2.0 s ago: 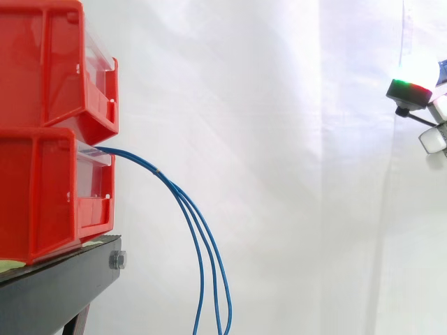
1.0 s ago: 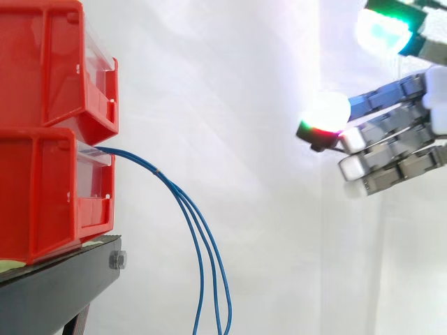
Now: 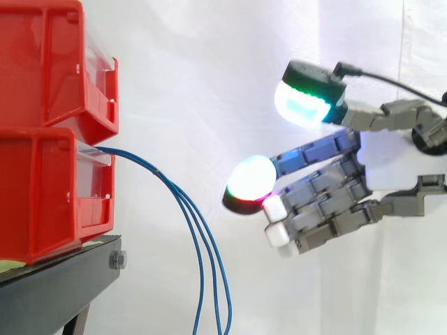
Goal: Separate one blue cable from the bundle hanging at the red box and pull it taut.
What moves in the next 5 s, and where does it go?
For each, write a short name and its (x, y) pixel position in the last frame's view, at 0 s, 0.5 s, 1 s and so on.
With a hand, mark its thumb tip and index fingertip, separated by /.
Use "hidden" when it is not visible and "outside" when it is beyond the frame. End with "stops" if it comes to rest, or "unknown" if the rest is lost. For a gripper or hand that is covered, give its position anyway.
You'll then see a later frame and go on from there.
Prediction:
blue cable: (184, 211) (184, 211) (184, 211) (184, 211) (184, 211) (190, 208) (193, 202) (191, 198) (180, 206) (175, 209) (184, 208)
blue cable: (194, 207) (194, 207) (194, 207) (194, 207) (194, 206) (199, 205) (209, 202) (214, 199) (193, 205) (185, 206) (199, 202)
blue cable: (189, 208) (189, 208) (189, 208) (189, 208) (190, 208) (196, 205) (209, 199) (214, 197) (192, 204) (185, 207) (200, 203)
small yellowish tie: (157, 172) (157, 172) (157, 172) (157, 172) (156, 171) (155, 167) (155, 158) (155, 152) (152, 166) (151, 170) (156, 170)
five-fingered robot hand: (281, 100)/(235, 183) (245, 138)/(196, 223) (208, 176)/(157, 263) (201, 181)/(145, 273) (208, 176)/(141, 278) (213, 154)/(142, 256) (210, 106)/(140, 190) (207, 100)/(137, 182) (210, 127)/(135, 207) (206, 148)/(128, 227) (202, 159)/(121, 237)

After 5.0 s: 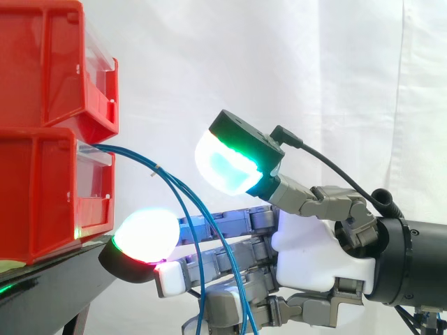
blue cable: (184, 208) (187, 204) (210, 195) (234, 167) (242, 150) (242, 146) (243, 143) (242, 138) (243, 140) stops
blue cable: (199, 202) (210, 199) (249, 196) (261, 167) (258, 150) (254, 150) (253, 150) (251, 144) (251, 141) (254, 145) (254, 145)
blue cable: (200, 203) (213, 200) (253, 199) (280, 175) (289, 165) (278, 159) (262, 149) (253, 136) (258, 141) (275, 147) (261, 142)
small yellowish tie: (156, 170) (158, 164) (169, 152) (176, 127) (181, 113) (186, 110) (192, 108) (193, 99) (195, 100) (194, 104) (194, 104)
five-fingered robot hand: (202, 159)/(121, 237) (206, 143)/(124, 225) (221, 146)/(156, 205) (225, 108)/(175, 159) (222, 97)/(182, 136) (225, 104)/(186, 133) (232, 106)/(192, 131) (232, 100)/(200, 125) (235, 99)/(201, 128) (226, 91)/(202, 131) (230, 95)/(203, 131)

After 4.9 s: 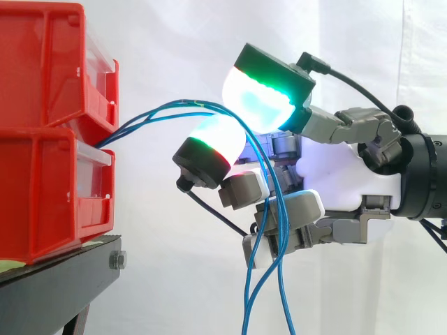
blue cable: (244, 141) (246, 142) (247, 145) (248, 148) (249, 157) (242, 172) (248, 179) (253, 174) (255, 165) (258, 161) (258, 160)
blue cable: (256, 144) (248, 149) (250, 150) (252, 152) (236, 160) (234, 174) (236, 181) (246, 180) (238, 180) (219, 185) (206, 190)
blue cable: (254, 139) (293, 156) (274, 151) (256, 147) (261, 157) (244, 174) (248, 179) (257, 175) (243, 174) (217, 178) (199, 181)
small yellowish tie: (195, 103) (190, 109) (191, 111) (193, 113) (190, 124) (195, 143) (203, 154) (210, 151) (205, 153) (197, 163) (191, 173)
five-fingered robot hand: (229, 98)/(203, 131) (236, 85)/(203, 133) (237, 99)/(203, 137) (237, 114)/(203, 141) (220, 114)/(203, 152) (224, 143)/(199, 173) (226, 154)/(207, 184) (230, 149)/(215, 180) (230, 132)/(216, 169) (226, 119)/(215, 164) (223, 118)/(214, 161)

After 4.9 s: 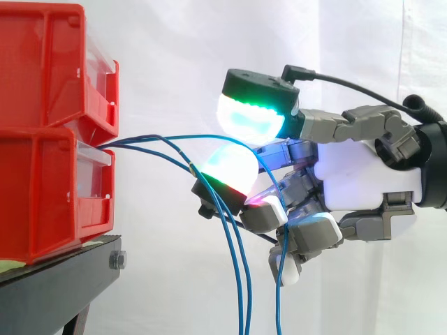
blue cable: (259, 159) (255, 163) (256, 167) (256, 166) (256, 166) (255, 158) (254, 151) (261, 151) (267, 151) (272, 153) (276, 158)
blue cable: (209, 188) (193, 196) (186, 200) (182, 200) (179, 200) (174, 203) (170, 207) (165, 207) (160, 208) (162, 209) (167, 210)
blue cable: (201, 180) (189, 187) (183, 191) (179, 190) (175, 190) (166, 189) (156, 189) (151, 191) (146, 192) (142, 193) (138, 194)
small yellowish tie: (193, 170) (186, 186) (182, 193) (178, 192) (174, 191) (163, 186) (153, 181) (147, 179) (142, 178) (138, 178) (135, 179)
five-fingered robot hand: (223, 119)/(214, 161) (223, 111)/(212, 163) (221, 137)/(207, 167) (221, 135)/(206, 166) (222, 133)/(205, 164) (223, 125)/(205, 156) (225, 117)/(205, 147) (228, 118)/(208, 147) (230, 118)/(212, 146) (231, 120)/(213, 147) (231, 122)/(212, 150)

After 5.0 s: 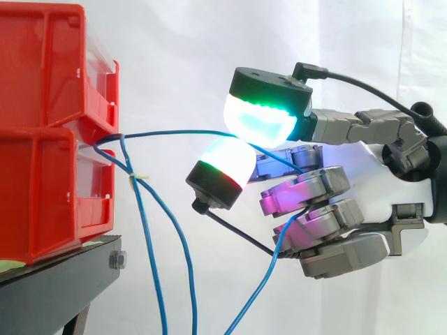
blue cable: (276, 158) (276, 161) (277, 164) (282, 162) (304, 140) (326, 118) (333, 136) (329, 178) (326, 190) stops
blue cable: (167, 210) (163, 210) (159, 211) (156, 210) (159, 209) (162, 207) (165, 206) (168, 206) stops
blue cable: (138, 194) (139, 198) (140, 201) (139, 206) (126, 217) (113, 227) (106, 234) (102, 237) stops
small yellowish tie: (135, 179) (135, 183) (136, 187) (138, 198) (147, 238) (155, 278) (159, 304) (159, 320) (159, 324) stops
five-fingered robot hand: (231, 122)/(212, 150) (235, 128)/(217, 158) (240, 135)/(222, 166) (250, 136)/(232, 168) (286, 116)/(264, 152) (321, 96)/(295, 136) (350, 119)/(319, 157) (370, 165)/(336, 198) (373, 179)/(339, 209) stops

